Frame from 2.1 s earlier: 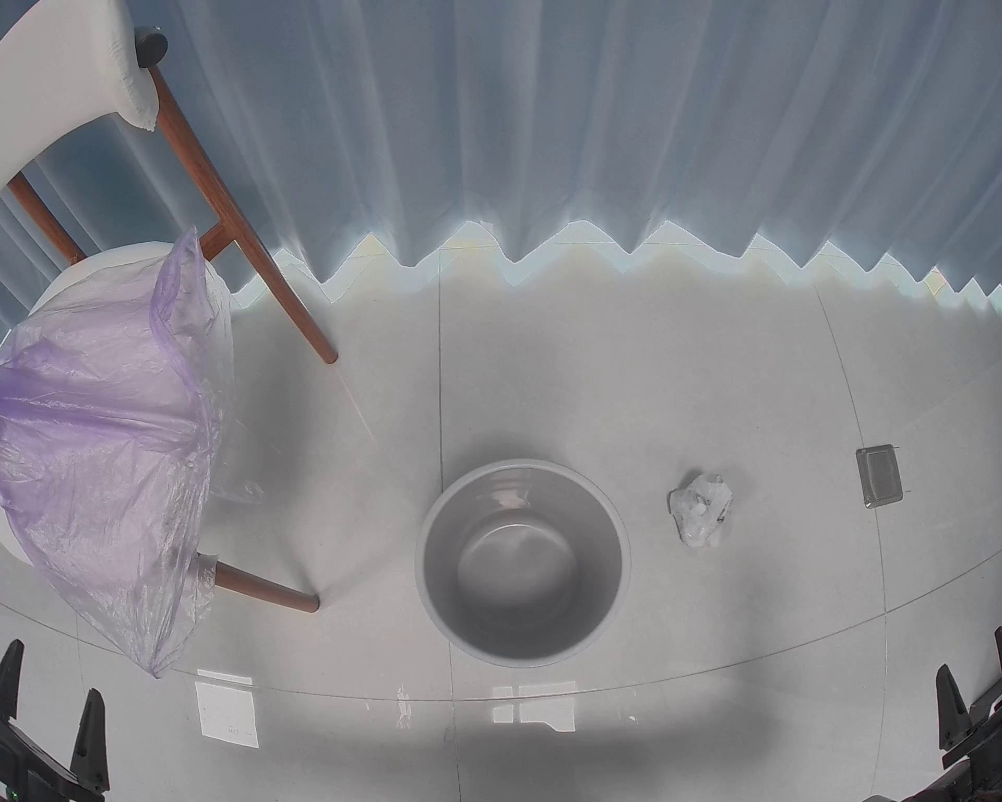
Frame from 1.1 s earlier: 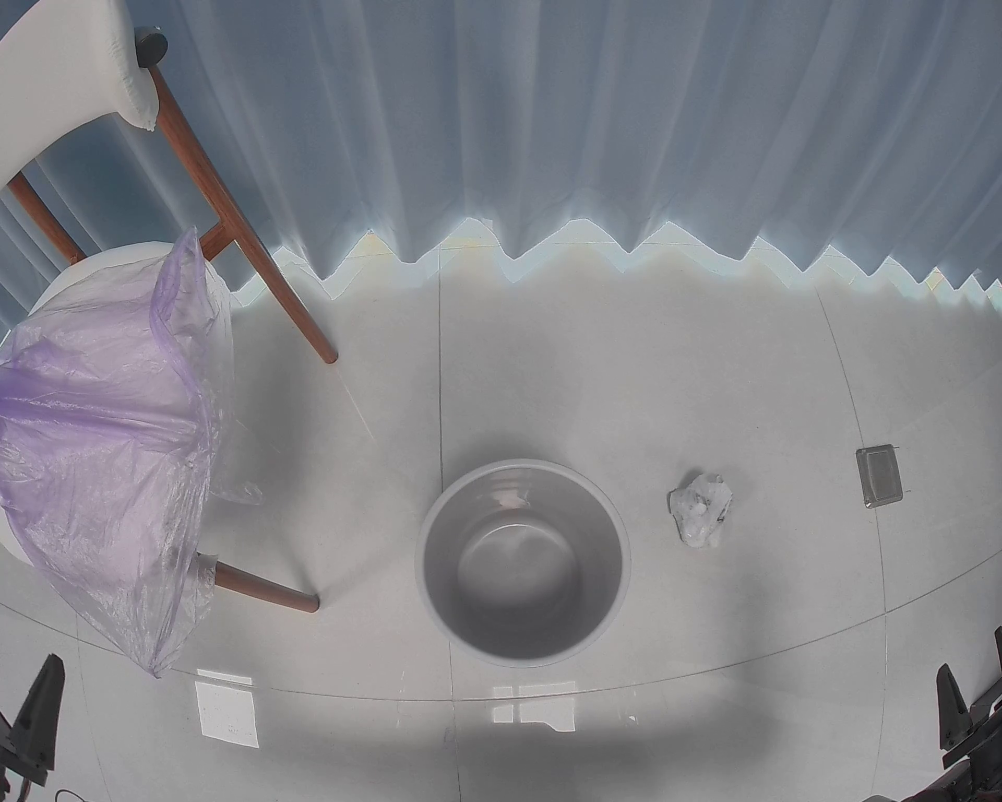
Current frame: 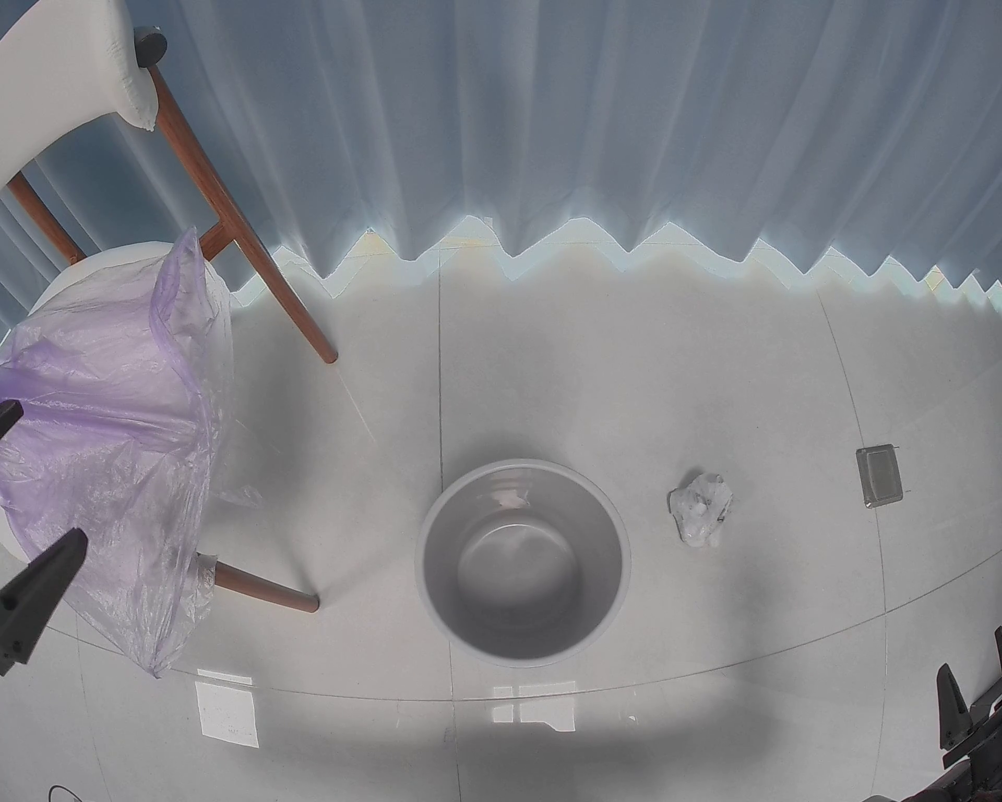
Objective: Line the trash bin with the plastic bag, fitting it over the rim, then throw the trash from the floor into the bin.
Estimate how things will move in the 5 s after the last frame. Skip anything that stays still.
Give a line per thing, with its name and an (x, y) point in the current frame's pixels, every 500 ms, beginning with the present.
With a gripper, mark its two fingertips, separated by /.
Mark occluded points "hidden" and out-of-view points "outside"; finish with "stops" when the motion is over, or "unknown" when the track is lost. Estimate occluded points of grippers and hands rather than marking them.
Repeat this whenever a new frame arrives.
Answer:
robot's left gripper: (15, 406)/(73, 533) (64, 389)/(134, 532) (86, 382)/(162, 513) (111, 384)/(196, 504) (121, 396)/(209, 499) (130, 404)/(220, 491) (138, 403)/(232, 476) (149, 416)/(242, 481) (150, 420)/(240, 479) (151, 409)/(239, 462) (170, 415)/(228, 450)

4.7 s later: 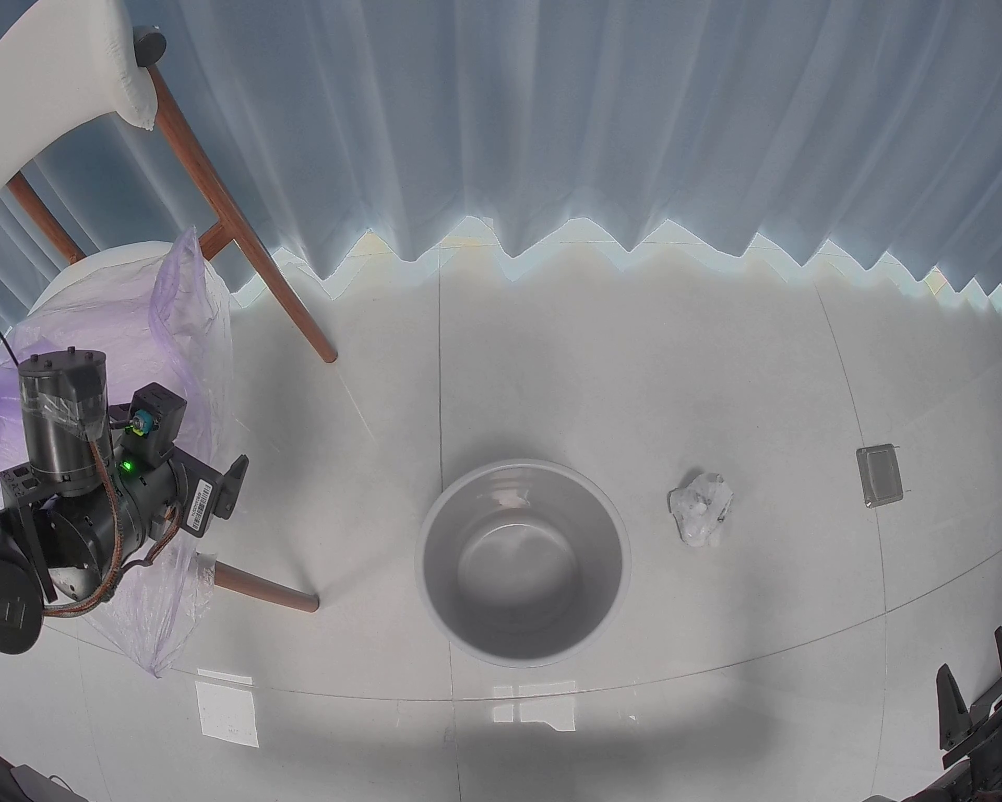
purple plastic bag: (113, 442) (113, 441) (112, 441) (110, 445) (113, 446) (129, 448) (152, 451) (197, 450) (264, 449) (336, 448) (405, 442)
robot's left gripper: (154, 409)/(241, 460) (195, 431)/(201, 434) (196, 427)/(201, 429) (181, 439)/(185, 442) (169, 420)/(174, 422) (187, 407)/(192, 409) (214, 414)/(218, 417) (266, 386)/(270, 389) (391, 354)/(396, 358) (468, 342)/(474, 346) (522, 294)/(528, 297)

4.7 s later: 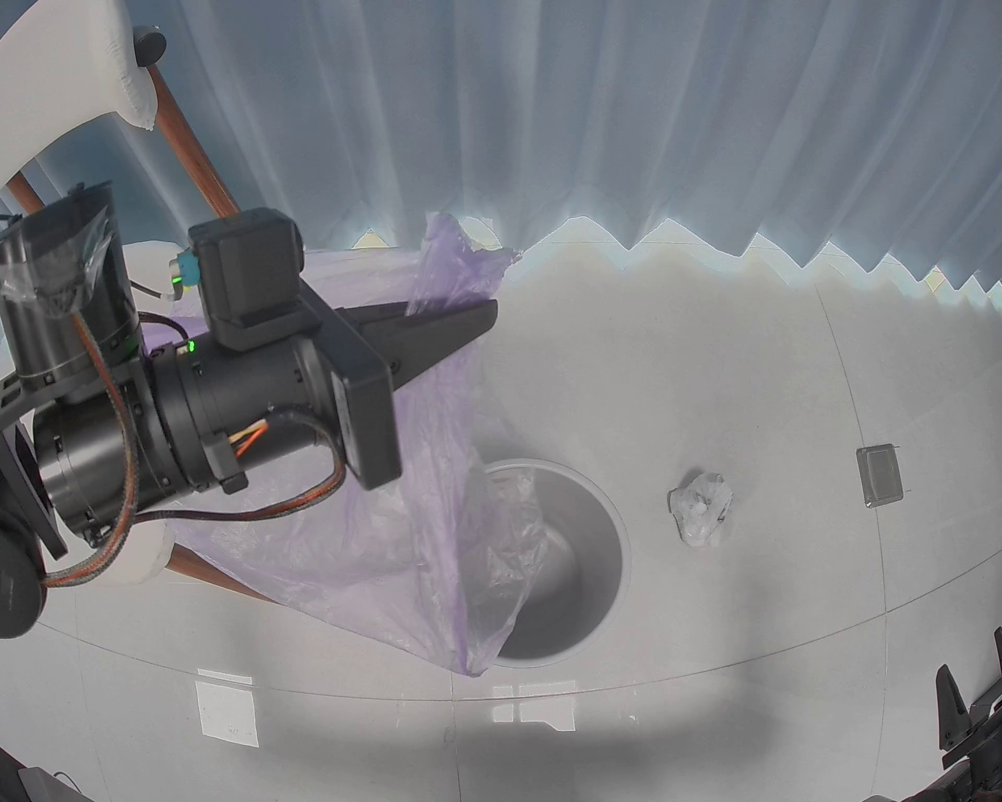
purple plastic bag: (366, 439) (432, 445) (497, 456) (577, 481) (605, 486) (607, 495) (607, 507) (607, 518) (585, 546) (561, 576) (546, 573)
robot's left gripper: (485, 305)/(490, 308) (561, 288)/(567, 292) (646, 327)/(653, 331) (659, 335)/(667, 340) (650, 335)/(658, 339) (639, 393)/(647, 400) (632, 390)/(641, 397) (645, 388)/(654, 396) (625, 457)/(632, 465) (594, 543)/(600, 551) (561, 532)/(566, 538)

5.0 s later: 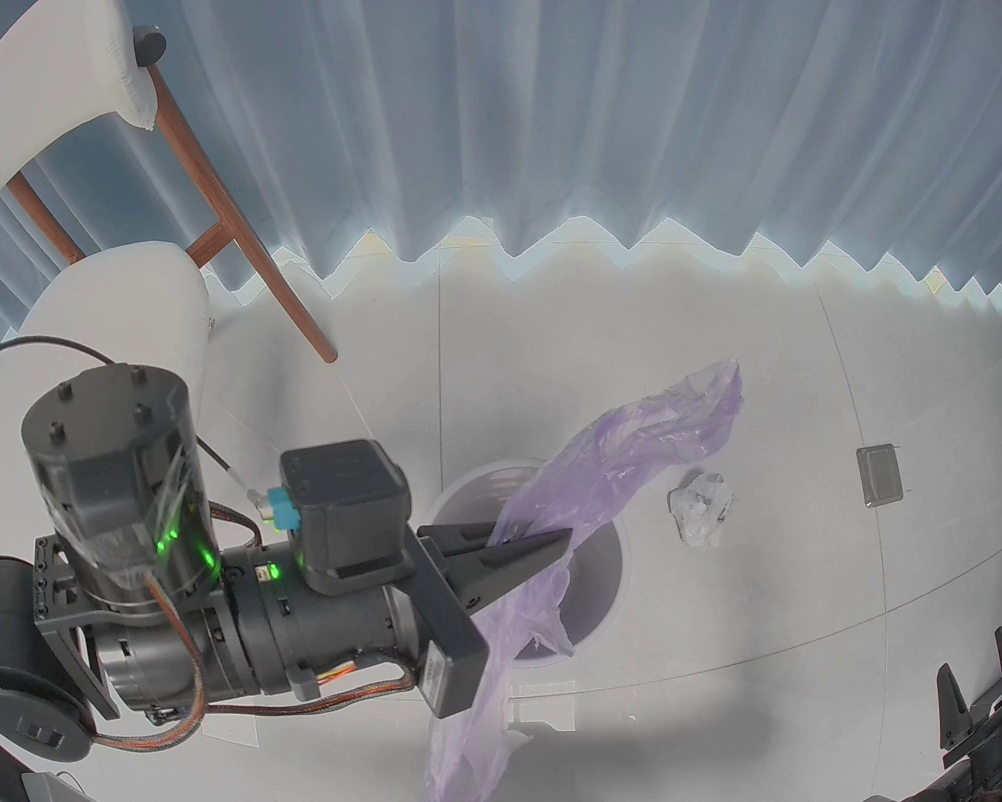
purple plastic bag: (546, 573) (535, 581) (534, 576) (542, 591) (537, 593) (532, 595) (528, 597) (537, 600) (546, 604) (556, 608) (554, 608)
robot's left gripper: (561, 532)/(566, 538) (561, 545)/(566, 550) (550, 496)/(555, 500) (547, 501)/(552, 505) (507, 536)/(511, 539) (502, 557)/(506, 561) (471, 579)/(475, 582) (488, 557)/(492, 561) (518, 560)/(522, 563) (527, 575)/(531, 578) (525, 575)/(529, 579)
robot's right gripper: (945, 669)/(997, 635) (945, 669)/(997, 635) (946, 668)/(997, 635) (946, 668)/(997, 635) (946, 668)/(997, 635) (945, 669)/(997, 636) (939, 676)/(994, 636) (937, 678)/(995, 634) (956, 659)/outside (962, 654)/outside (984, 642)/outside

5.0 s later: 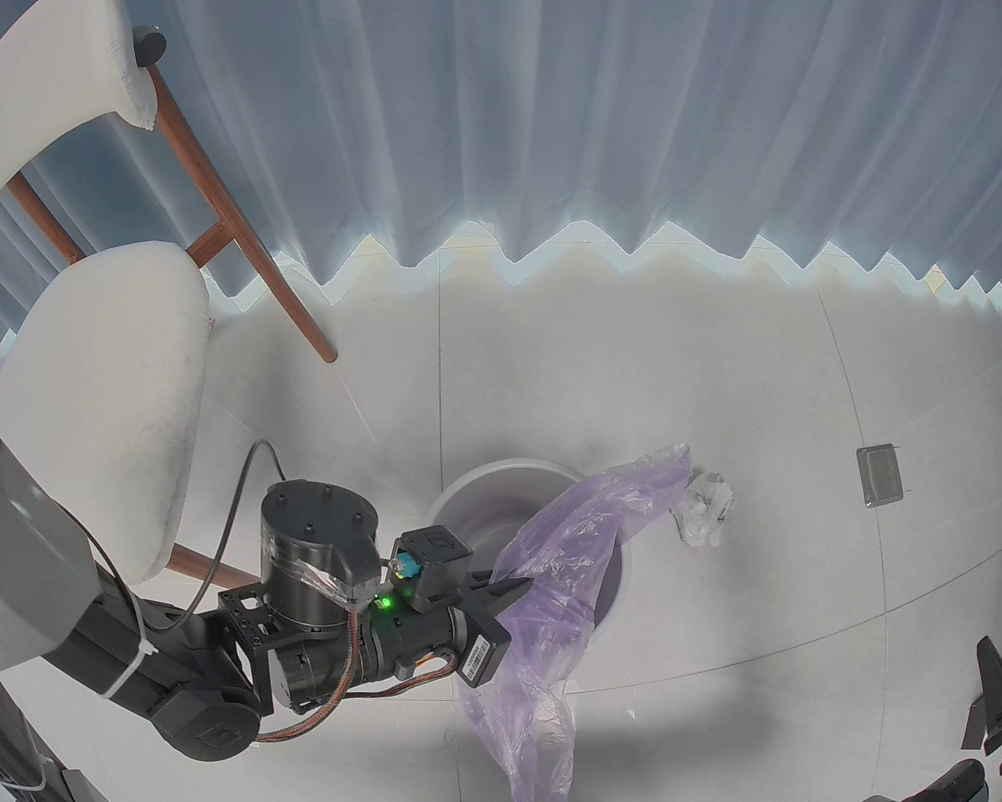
purple plastic bag: (554, 608) (556, 608) (558, 609) (561, 611) (565, 616) stops
robot's left gripper: (525, 575)/(529, 579) (529, 574)/(533, 578) (536, 576)/(540, 580) (536, 578)/(540, 582) (540, 585)/(544, 589) (555, 599)/(559, 603) (558, 603)/(562, 607) (557, 606)/(561, 610) (555, 604)/(559, 608) (555, 602)/(558, 606) (546, 597)/(550, 600)
robot's right gripper: (984, 642)/outside outside/(993, 597) (960, 520)/(942, 602) (885, 510)/(891, 604) (822, 511)/(847, 602) (757, 492)/(799, 577) (699, 497)/(755, 568) (654, 503)/(716, 570) (662, 564)/(731, 613) (670, 565)/(737, 614) (651, 553)/(718, 601)

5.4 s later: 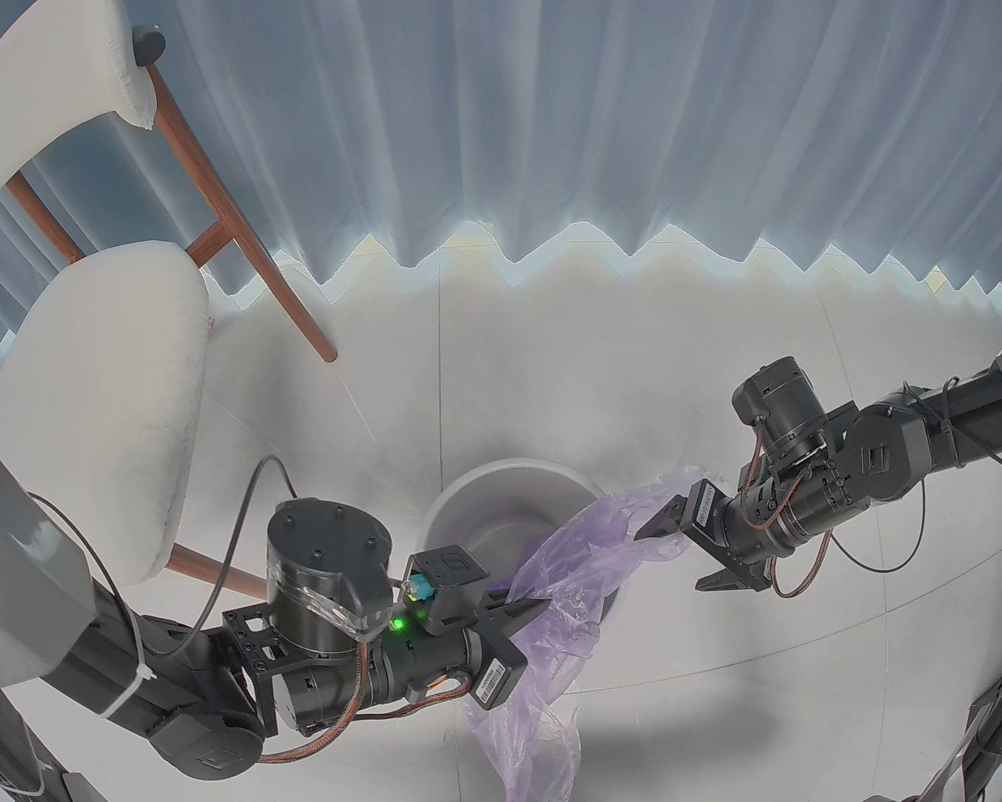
purple plastic bag: (561, 619) (558, 615) (561, 611) (568, 607) (575, 602) (580, 599) (580, 599) (587, 596) (593, 591) (596, 586) (596, 583)
robot's left gripper: (543, 593)/(547, 597) (529, 601)/(533, 605) (516, 584)/(521, 587) (521, 570)/(526, 573) (492, 541)/(576, 614) (461, 532)/(545, 602) (457, 534)/(541, 606) (504, 585)/(585, 657) (525, 588)/(605, 658) (573, 614)/(655, 680) (575, 624)/(647, 680)
robot's right gripper: (641, 545)/(701, 588) (665, 556)/(669, 559) (653, 502)/(658, 503) (636, 491)/(640, 491) (651, 473)/(655, 473) (661, 458)/(665, 458) (657, 459)/(661, 459) (657, 455)/(661, 455) stops

